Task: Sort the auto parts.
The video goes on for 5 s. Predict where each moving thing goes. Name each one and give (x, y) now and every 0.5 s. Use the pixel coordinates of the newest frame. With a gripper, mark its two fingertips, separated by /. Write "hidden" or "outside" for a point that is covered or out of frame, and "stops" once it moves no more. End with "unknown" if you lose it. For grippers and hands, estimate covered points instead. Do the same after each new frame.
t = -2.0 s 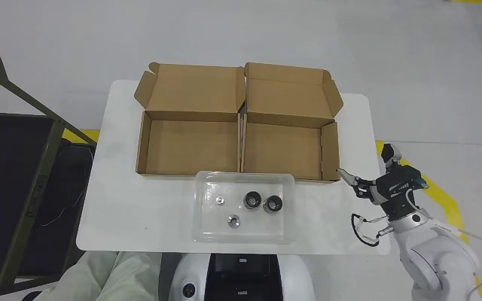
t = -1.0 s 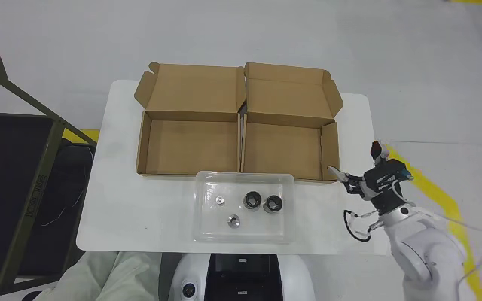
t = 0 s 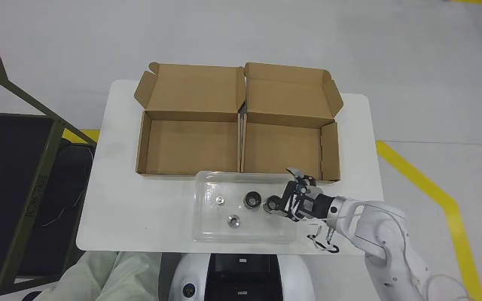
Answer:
dark ribbed metal cylinder: (273, 204) (273, 204) (273, 204) (273, 204) (273, 204) (273, 204) (273, 203) (272, 200) (270, 190) (251, 170) (241, 147)
robot's right gripper: (270, 214)/(289, 167) (270, 215)/(289, 167) (268, 229)/(276, 181) (269, 228)/(275, 181) (271, 227)/(276, 183) (271, 222)/(274, 188) (271, 212)/(273, 194) (272, 212)/(274, 194) (270, 201)/(274, 181) (249, 179)/(256, 159) (235, 157)/(245, 134)

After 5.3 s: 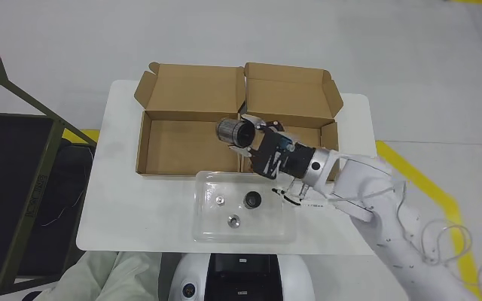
dark ribbed metal cylinder: (236, 132) (236, 125) (231, 133) (228, 140) (236, 138) (246, 135) (253, 140) (259, 145) stops
robot's right gripper: (231, 144)/(242, 119) (230, 138)/(242, 110) (225, 148)/(239, 116) (223, 156)/(236, 125) (228, 149)/(240, 122) (241, 144)/(253, 122) (252, 143)/(263, 126) (255, 148)/(265, 134) (254, 150)/(264, 137) (254, 152)/(264, 139) (251, 151)/(265, 133)

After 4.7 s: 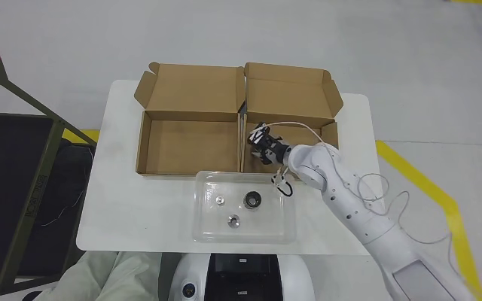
dark ribbed metal cylinder: (252, 200) (252, 200) (252, 200) (252, 200) (252, 200) (252, 200) (252, 200) (252, 200) (247, 200) (232, 193) (221, 166)
robot's right gripper: (253, 153)/(264, 139) (252, 152)/(268, 132) (245, 155)/(262, 127) (241, 196)/(255, 154) (245, 228)/(250, 180) (250, 230)/(252, 185) (250, 223)/(252, 183) (250, 214)/(252, 187) (244, 210)/(245, 191) (232, 204)/(234, 182) (216, 183)/(219, 157)

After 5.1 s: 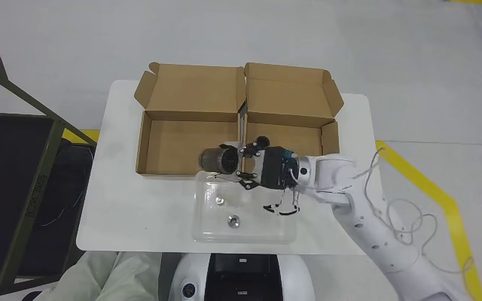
dark ribbed metal cylinder: (219, 160) (230, 126) (246, 120) (242, 127) (250, 134) (277, 136) (291, 142) (285, 146) (280, 147) stops
robot's right gripper: (216, 174)/(221, 148) (227, 142)/(237, 112) (241, 137)/(253, 105) (237, 143)/(247, 113) (241, 144)/(251, 124) (272, 141)/(285, 127) (284, 146)/(297, 135) (276, 151)/(288, 142) (272, 151)/(284, 142) (268, 154)/(288, 137) (264, 152)/(290, 126)

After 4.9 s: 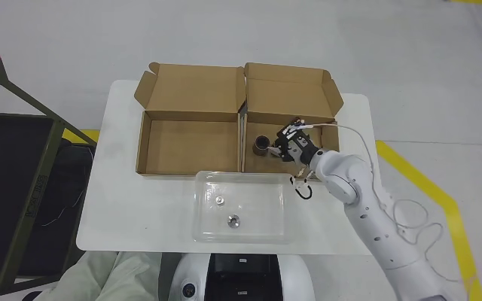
small silver part with beige end: (220, 200) (220, 200) (220, 200) (220, 200) hidden hidden hidden hidden hidden (223, 166) (238, 157)
robot's right gripper: (266, 150)/(292, 128) (246, 173)/(267, 137) (228, 210)/(237, 167) (222, 219)/(227, 180) (219, 217)/(224, 183) (217, 212)/(220, 184) (218, 207)/(219, 192) (214, 199)/(214, 196) (210, 190)/(210, 186) (221, 167)/(222, 163) (241, 158)/(243, 153)

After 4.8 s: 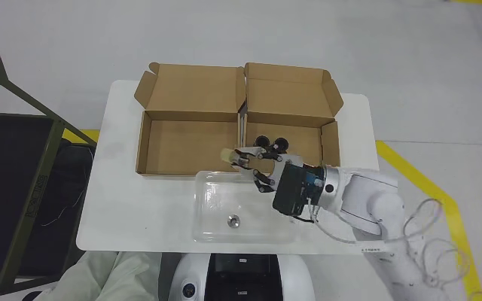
small silver part with beige end: (233, 157) (246, 157) (233, 156) (221, 155) hidden hidden hidden hidden hidden hidden hidden
robot's right gripper: (233, 160)/(235, 155) (245, 161)/(247, 156) (242, 153)/(244, 148) (218, 157)/(220, 153) (205, 151)/(206, 148) (199, 151)/(200, 148) (201, 153)/(202, 150) (201, 155)/(202, 150) (192, 162)/(202, 127) (187, 162)/(199, 117) (207, 190)/(215, 140)

